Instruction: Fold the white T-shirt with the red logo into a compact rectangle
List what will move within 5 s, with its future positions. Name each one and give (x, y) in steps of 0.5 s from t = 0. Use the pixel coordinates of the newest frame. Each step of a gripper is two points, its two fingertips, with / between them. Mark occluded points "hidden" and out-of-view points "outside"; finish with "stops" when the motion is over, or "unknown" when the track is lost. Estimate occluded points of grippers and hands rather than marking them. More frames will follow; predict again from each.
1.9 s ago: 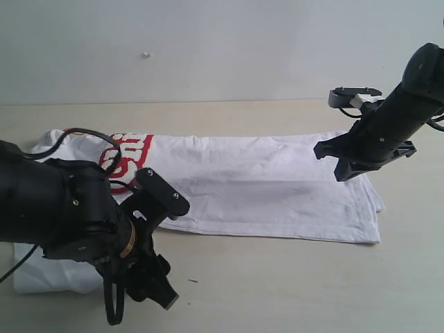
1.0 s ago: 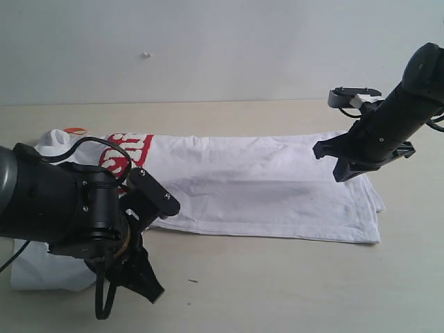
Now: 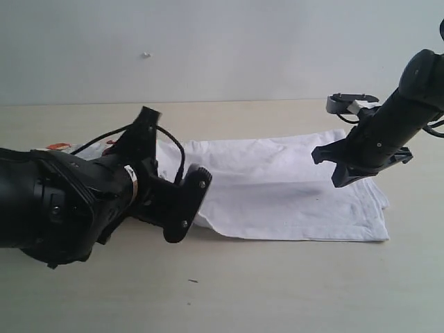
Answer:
white T-shirt with red logo: (194, 191) (191, 196) (187, 205) (183, 211) (182, 213) (182, 213) (180, 215) stops
robot's left gripper: (147, 169)/(145, 174) (134, 199)/(133, 204) (95, 273)/(94, 279) (92, 260)/(88, 296) (87, 290)/(87, 332) (80, 278)/(81, 305) (54, 233)/(54, 235) (120, 172)/(119, 173) (136, 143)/(122, 171) (106, 140)/(106, 146) (86, 203)/(86, 204)
robot's right gripper: (334, 183)/(334, 183) (334, 183)/(334, 183) (322, 181)/(322, 181) stops

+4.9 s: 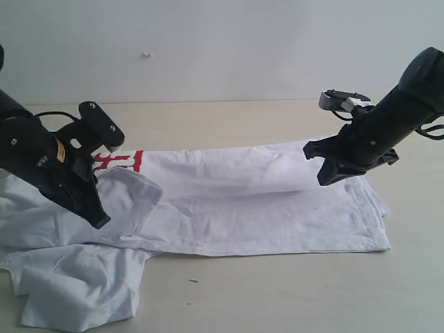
white T-shirt with red logo: (179, 216) (179, 216) (179, 216) (179, 216) (179, 216) (179, 216) (179, 216) (179, 216) (179, 217) (182, 214) (186, 210)
robot's left gripper: (94, 199)/(95, 200) (104, 161)/(105, 161) (113, 176)/(113, 176) (146, 216)/(146, 216) (136, 173)/(144, 180) (87, 269)/(96, 290) (87, 289)/outside (90, 297)/outside (76, 323)/(76, 328) (74, 269)/(73, 273) (103, 186)/(97, 195)

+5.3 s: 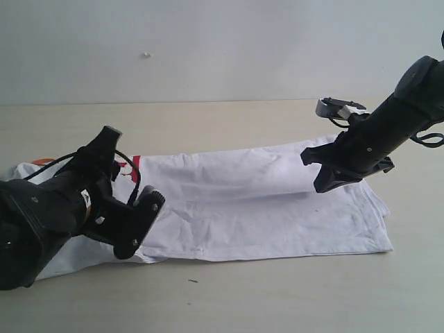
robot's left gripper: (110, 167)/(93, 198) (103, 249)/(103, 250) (100, 229)/(101, 230) (134, 190)/(134, 190) (109, 202)/(115, 234) (124, 213)/(123, 234) (156, 185)/(155, 198) (154, 188)/(149, 215) (87, 202)/(87, 203) (87, 196)/(97, 227) (89, 201)/(90, 203)

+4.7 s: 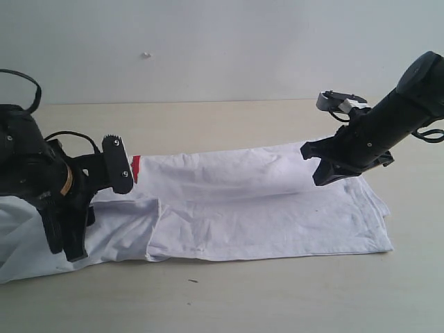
white T-shirt with red logo: (189, 207) (189, 207) (191, 206) (191, 205) (191, 205) (191, 205) (193, 203) (195, 213) (196, 217) stops
robot's left gripper: (83, 202)/(89, 231) (89, 197)/(89, 198) (117, 179)/(117, 181) (95, 164)/(94, 176) (84, 143)/(86, 146) (113, 227)/(114, 228) (106, 240)/(106, 240) (87, 245)/(87, 246) (73, 184)/(74, 185) outside outside/(20, 165)
robot's right gripper: (315, 182)/(315, 182) (315, 183)/(315, 183) (314, 184)/(315, 184) (314, 185)/(314, 185) (314, 185)/(314, 185) (321, 186)/(321, 186) (351, 192)/(352, 192) (362, 207)/(363, 207) (360, 194)/(360, 194) (359, 190)/(360, 190) (359, 187)/(359, 187)

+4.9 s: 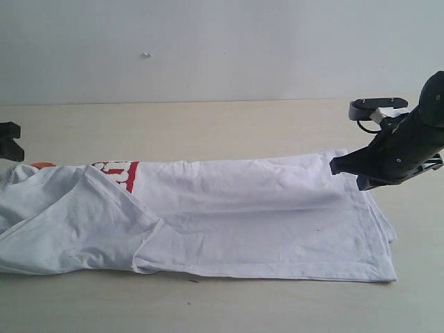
white T-shirt with red logo: (196, 218) (196, 218) (196, 218) (197, 214) (245, 215) (277, 220) (275, 231) (274, 232) (274, 232) (272, 232) (266, 230)
robot's left gripper: outside/(23, 157) outside/(23, 172) (19, 190)/(21, 189) (59, 144)/(61, 143) (185, 73)/(187, 72) (311, 154)/(331, 153) (240, 131)/(269, 134) (164, 122)/(192, 129) (132, 126)/(162, 134) (72, 95)/(106, 103) (28, 92)/(63, 101)
robot's right gripper: (359, 187)/(359, 187) (358, 187)/(358, 187) (358, 187)/(358, 187) (340, 179)/(340, 179) (326, 131)/(345, 133) (342, 72)/(363, 81) (349, 142)/(370, 148) (338, 219)/(370, 227) (322, 217)/(351, 226) (309, 225)/(339, 233) (317, 223)/(318, 224)

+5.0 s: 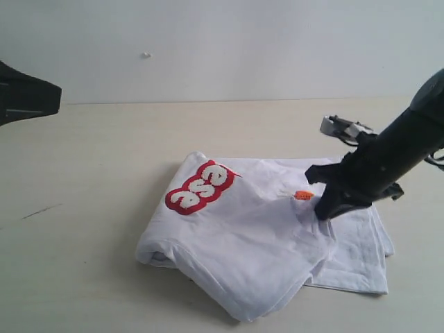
white T-shirt with red logo: (266, 230) (325, 212) (356, 204) (352, 208) (320, 215) (277, 222) (277, 222) (277, 222) (278, 222) (290, 195) (304, 188)
robot's left gripper: (28, 92)/(63, 101) (28, 92)/(63, 100) (28, 95)/(63, 103) (74, 170)/(75, 171) (74, 165)/(75, 165) (73, 166)/(74, 166) (105, 206)/(106, 206) (108, 208)/(108, 208) (110, 209)/(110, 210) (110, 209)/(111, 210) (111, 205)/(112, 205)
robot's right gripper: (317, 223)/(318, 224) (393, 128)/(395, 127) (410, 135)/(443, 124) (316, 171)/(317, 171) (259, 229)/(260, 229) (216, 200)/(218, 199) (320, 195)/(345, 193) (345, 208)/(383, 210) (345, 207)/(354, 207) (344, 138)/(348, 138) (353, 161)/(357, 160)

